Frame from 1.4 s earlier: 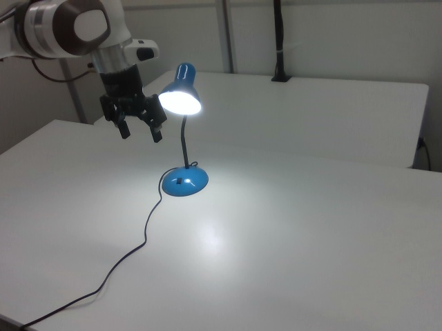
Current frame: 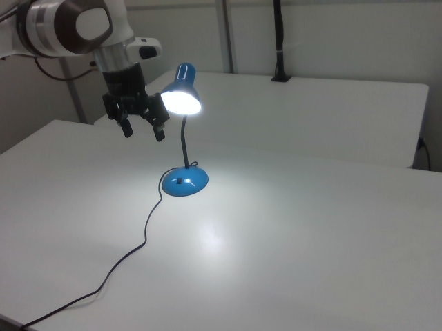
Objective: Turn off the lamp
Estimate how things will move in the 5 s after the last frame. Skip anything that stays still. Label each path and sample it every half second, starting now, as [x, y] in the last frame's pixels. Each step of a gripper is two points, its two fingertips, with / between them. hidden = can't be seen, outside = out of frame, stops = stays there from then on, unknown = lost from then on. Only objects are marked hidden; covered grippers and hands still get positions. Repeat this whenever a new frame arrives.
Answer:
gripper: [161, 139]/[132, 136] [158, 143]/[140, 141] [150, 144]/[149, 144] [153, 149]/[153, 149] [164, 158]/[164, 158] [173, 167]/[173, 167] [180, 176]/[180, 176] [183, 180]/[182, 180] [183, 183]/[182, 183] [176, 198]/[176, 198] [154, 176]/[147, 176]

